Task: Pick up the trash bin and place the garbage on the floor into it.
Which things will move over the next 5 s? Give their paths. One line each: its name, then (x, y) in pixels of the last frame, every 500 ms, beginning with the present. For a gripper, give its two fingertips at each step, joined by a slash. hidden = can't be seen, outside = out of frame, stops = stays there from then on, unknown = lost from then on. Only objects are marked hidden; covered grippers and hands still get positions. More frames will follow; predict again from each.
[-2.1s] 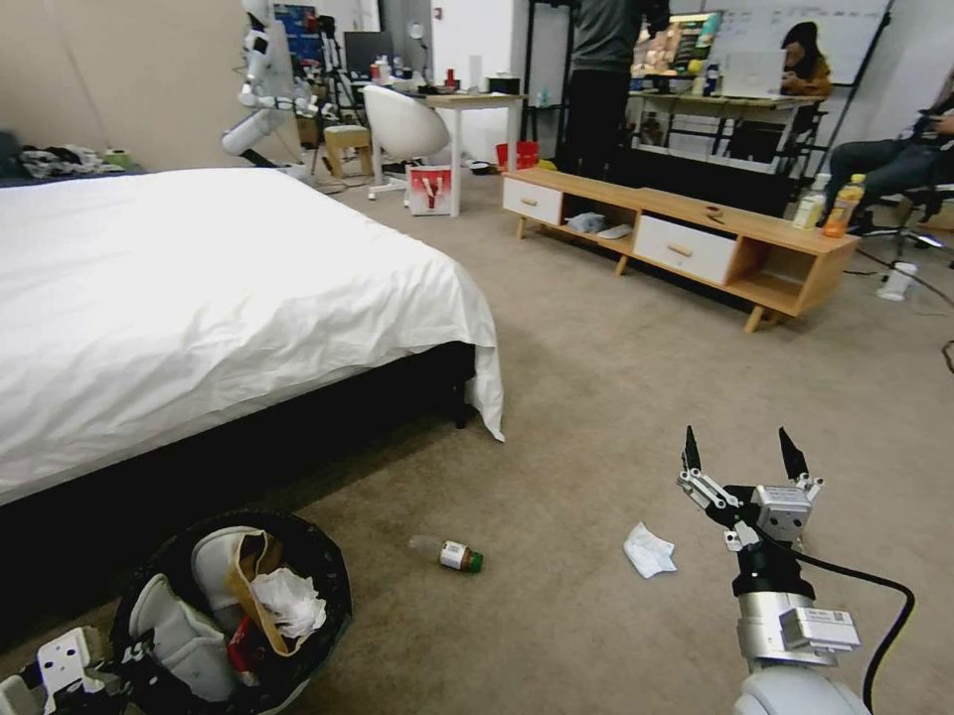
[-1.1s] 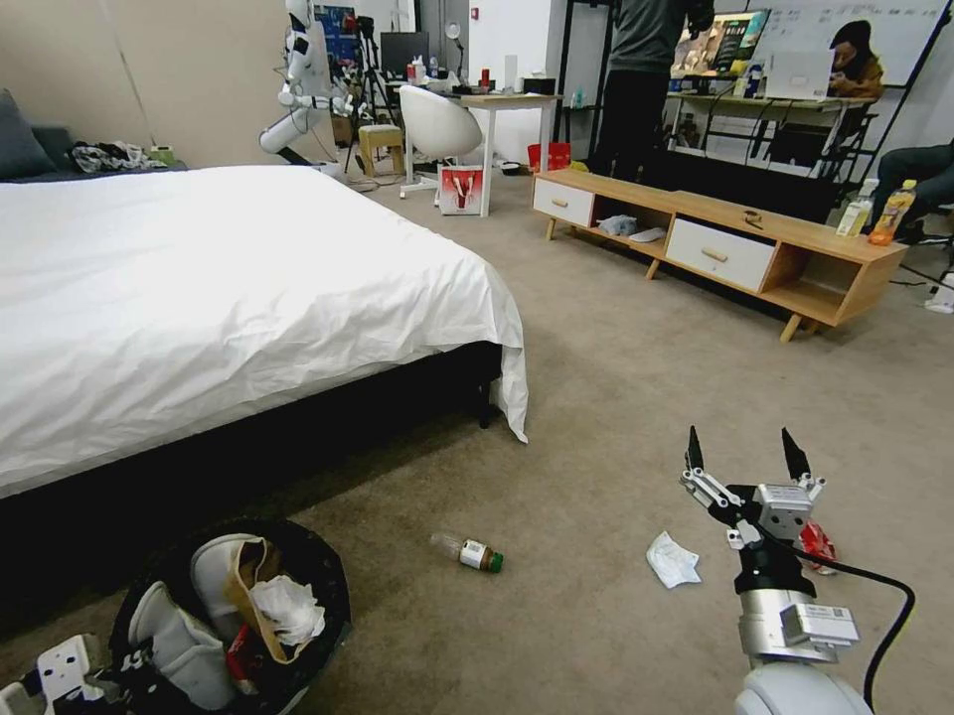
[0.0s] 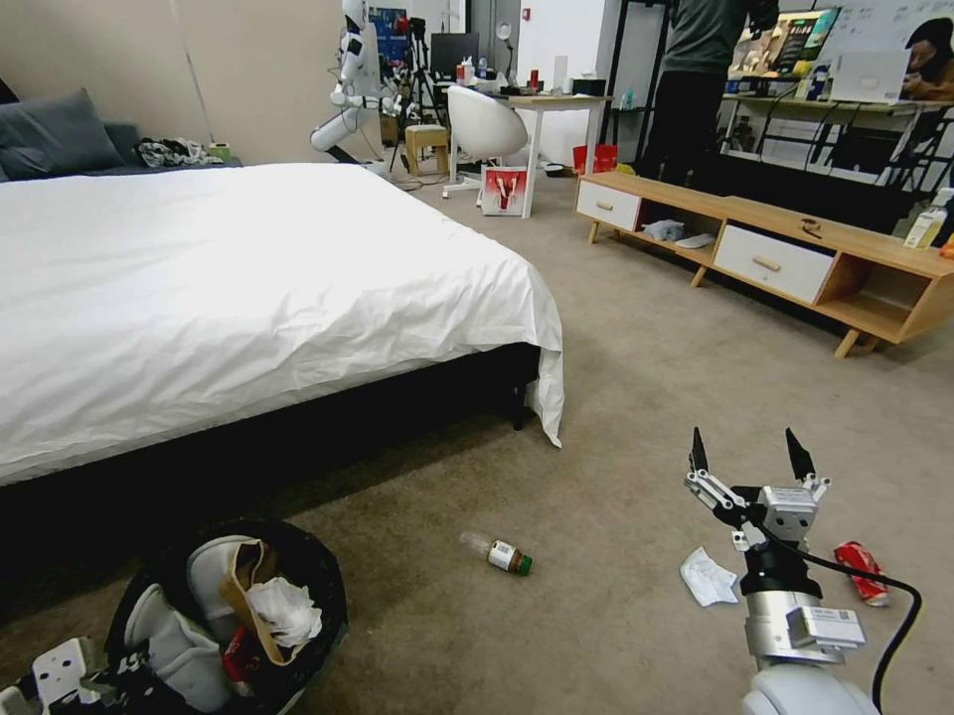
clear plastic bottle with green cap: (495, 553) (499, 583) (502, 614) stops
crumpled white tissue: (708, 578) (724, 611) (741, 645) (741, 647) (741, 647) hidden hidden hidden hidden hidden (741, 647)
robot's left gripper: (139, 650)/(142, 648) (140, 649)/(143, 647) (141, 648)/(144, 646) (141, 648)/(144, 646) (142, 649)/(145, 647) (143, 649)/(146, 647) (162, 640)/(165, 639) (153, 642)/(156, 640) (146, 643)/(149, 642) (144, 650)/(147, 648) (146, 653)/(149, 651)
robot's right gripper: (788, 438)/(697, 435) (788, 442)/(697, 439) (789, 442)/(697, 439) (788, 443)/(697, 441) (765, 425)/(676, 431) (663, 396)/(596, 396) (545, 454)/(490, 465) (496, 517)/(448, 549) (496, 553)/(456, 595) (529, 572)/(493, 614) (533, 576)/(498, 617)

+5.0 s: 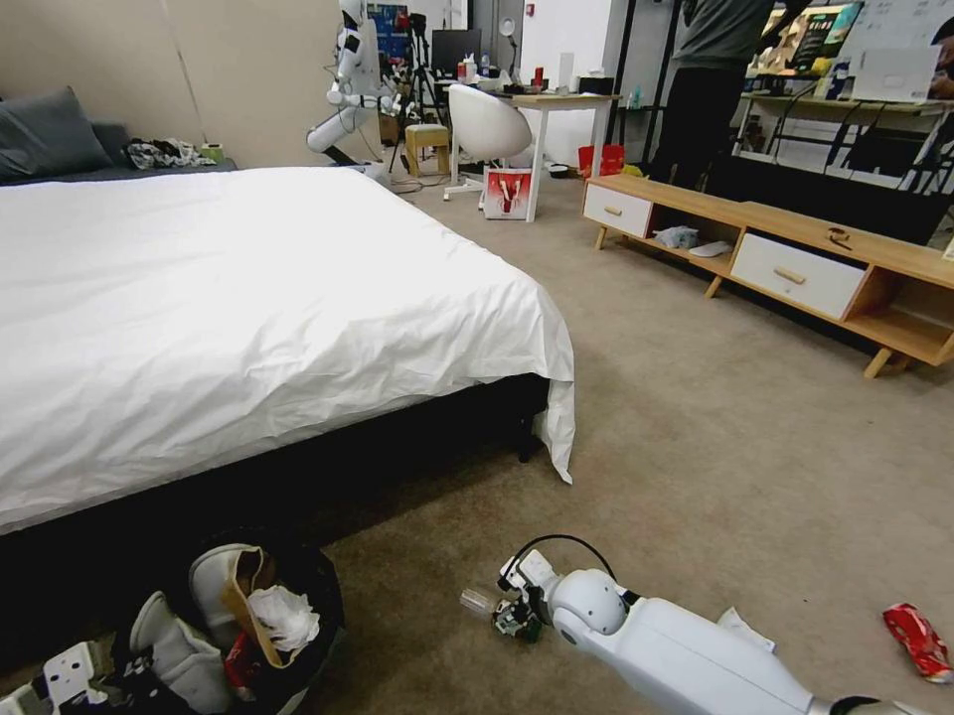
black-lined trash bin: (227, 633) (225, 635) (226, 637) (231, 634) (239, 629) (246, 624) (258, 606) (272, 586) (277, 576) stops
clear plastic bottle with green cap: (501, 615) (501, 615) (501, 615) (508, 597) (520, 568) (531, 538) (465, 474) (380, 401) (285, 427) (212, 505) (247, 525)
robot's left gripper: (146, 653)/(149, 651) (143, 656)/(146, 654) (145, 658)/(147, 656) (144, 661)/(147, 660) (149, 660)/(152, 658) (158, 651)/(161, 649) (177, 611)/(179, 610) (193, 592)/(195, 590) stops
robot's right gripper: (533, 576)/(498, 617) (514, 579)/(480, 619) (514, 595)/(481, 635) (510, 604)/(490, 629) (508, 610)/(499, 622) (535, 568)/(525, 578) (545, 470)/(532, 480) (413, 378)/(394, 390) (243, 428)/(220, 444) (218, 514)/(196, 532) (258, 529)/(239, 546)

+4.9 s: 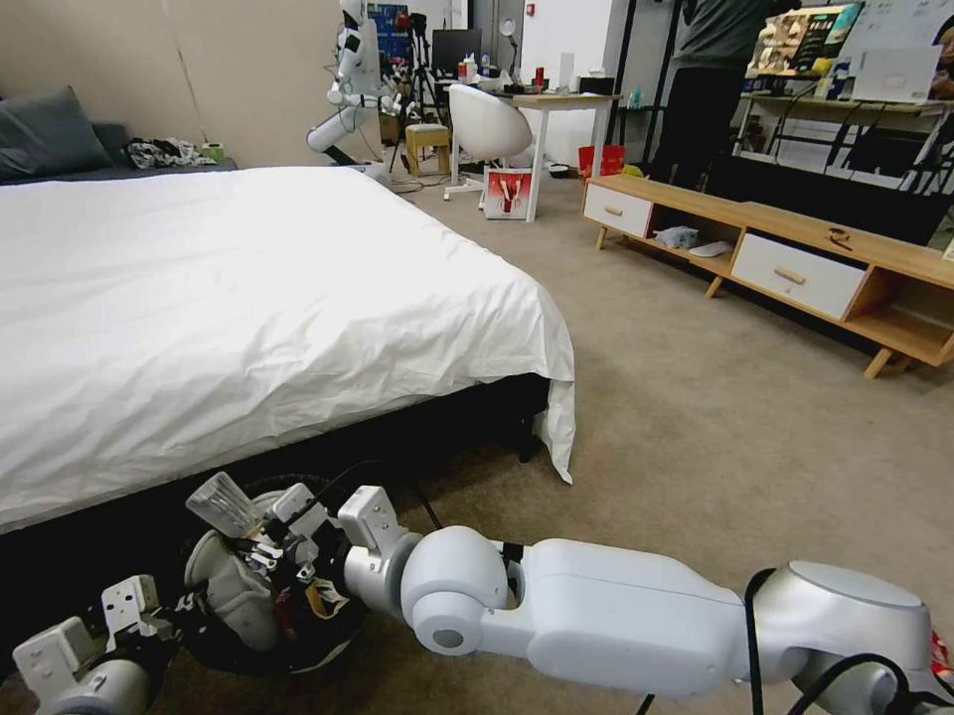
black-lined trash bin: (273, 575) (276, 579) (278, 581) (283, 583) (283, 585) (280, 587) (277, 590) (270, 600) (265, 611) (269, 614) (273, 617)
clear plastic bottle with green cap: (243, 521) (265, 540) (277, 550) (284, 567) (285, 600) (286, 605) (279, 608) (273, 618) (271, 628) (275, 634) (278, 638)
robot's left gripper: (199, 588)/(202, 587) (201, 593)/(204, 591) (203, 594)/(205, 592) (208, 595)/(210, 594) (207, 596)/(209, 595) (205, 598)/(207, 597) (196, 601)/(199, 599) (191, 607)/(194, 606) (178, 628)/(181, 627) (186, 626)/(188, 625) (189, 628)/(192, 626)
robot's right gripper: (252, 527)/(233, 545) (274, 543)/(257, 559) (288, 554)/(272, 569) (294, 562)/(278, 578) (307, 540)/(261, 587) (318, 521)/(259, 577) (366, 457)/(308, 507) (489, 404)/(432, 435) (633, 345)/(565, 363) (780, 351)/(693, 361) (851, 389)/(749, 389)

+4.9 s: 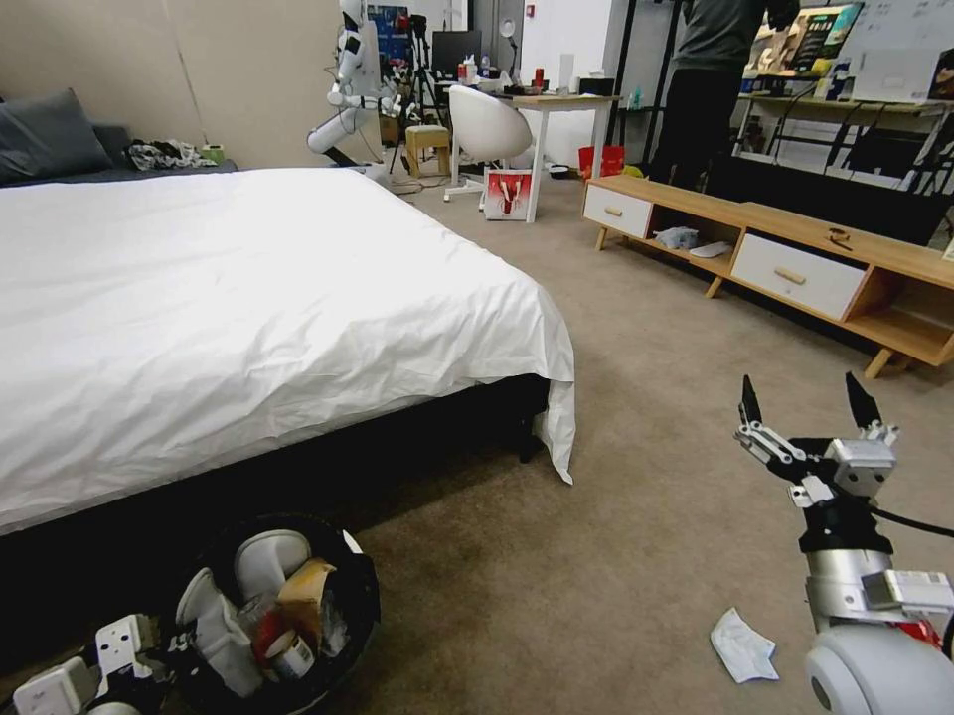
crumpled white tissue: (741, 647) (738, 643) (692, 617) (636, 590) (604, 578) (600, 577) (579, 572) (535, 563) (525, 562) (525, 562) (527, 585)
robot's right gripper: (847, 381)/(746, 382) (847, 405)/(746, 402) (843, 410)/(743, 407) (838, 415)/(739, 412) (834, 418)/(736, 414) (836, 420)/(737, 416) (838, 419)/(739, 416) (844, 421)/(743, 417) (840, 424)/(740, 421) stops

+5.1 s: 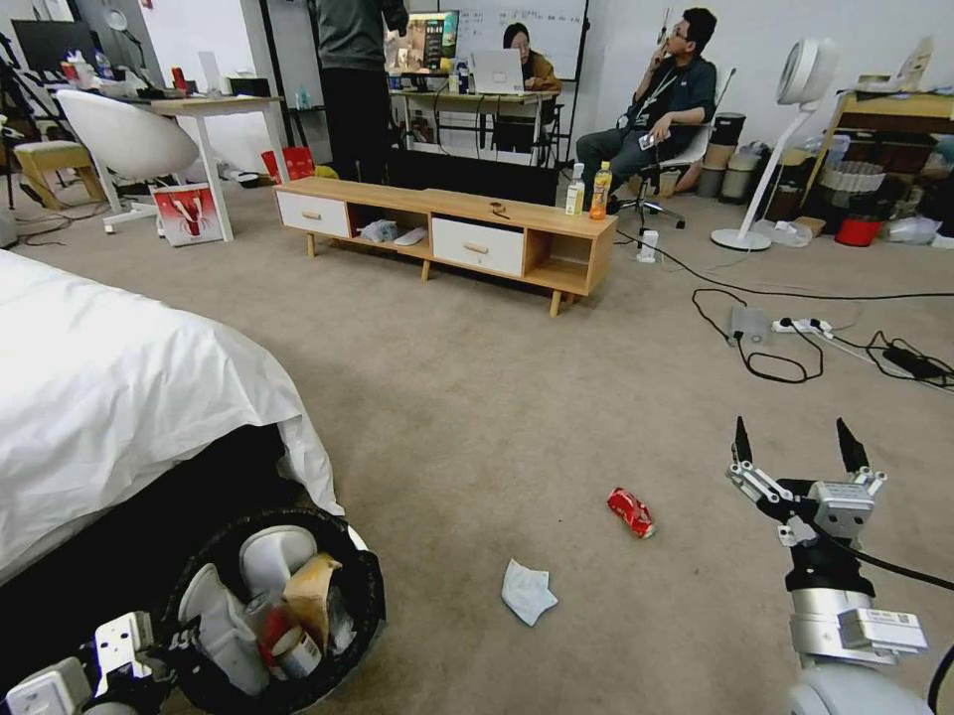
clear plastic bottle with green cap: (283, 635) (285, 635) (281, 636) (275, 639) (276, 642) (280, 645) (281, 647) (284, 650) stops
crumpled white tissue: (528, 591) (530, 609) stops
robot's right gripper: (840, 430)/(741, 426) (839, 426)/(740, 424) (797, 426)/(708, 428) (684, 457)/(617, 455) (604, 562)/(544, 561) (607, 606)/(549, 606) (585, 605)/(530, 604) (576, 614)/(524, 611) (560, 608)/(509, 605) stops

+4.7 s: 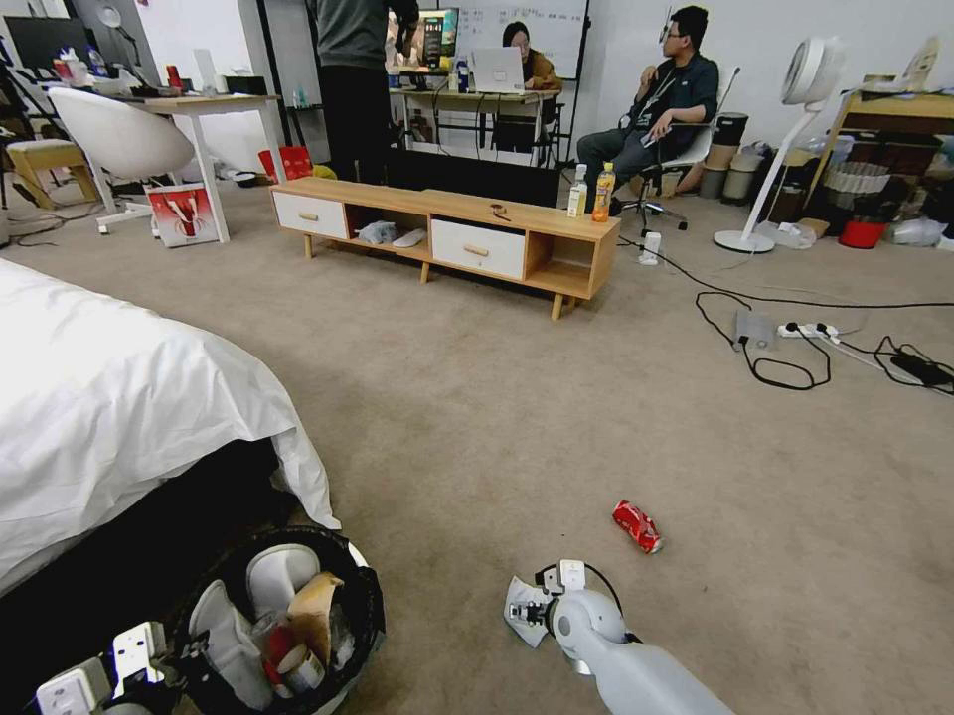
black-lined trash bin: (280, 629) (282, 629) (283, 630) (286, 630) (289, 630) (289, 627) (291, 622) (290, 612) (288, 600) (291, 595) (295, 593)
clear plastic bottle with green cap: (288, 652) (289, 654) (290, 655) (293, 655) (297, 655) (297, 652) (299, 645) (299, 635) (298, 625) (300, 620) (305, 618)
crumpled white tissue: (531, 612) (531, 612) (531, 612) (534, 613) (538, 614) (540, 619) (561, 603) (571, 541) (537, 449) (449, 369) (337, 417)
robot's left gripper: (201, 638)/(203, 637) (200, 641)/(202, 640) (203, 641)/(205, 640) (207, 640)/(209, 639) (212, 640)/(214, 639) (212, 637)/(214, 635) (213, 631)/(215, 629) (212, 618)/(214, 617) (209, 609)/(211, 608) (212, 603)/(214, 602) (217, 601)/(219, 600)
robot's right gripper: (563, 614)/(515, 611) (557, 614)/(512, 612) (557, 619)/(516, 619) (551, 627)/(525, 627) (542, 633)/(536, 633) (536, 632)/(536, 632) (556, 608)/(556, 608) (590, 559)/(590, 559) (558, 458)/(558, 458) (452, 372)/(452, 372) (327, 404)/(327, 405)

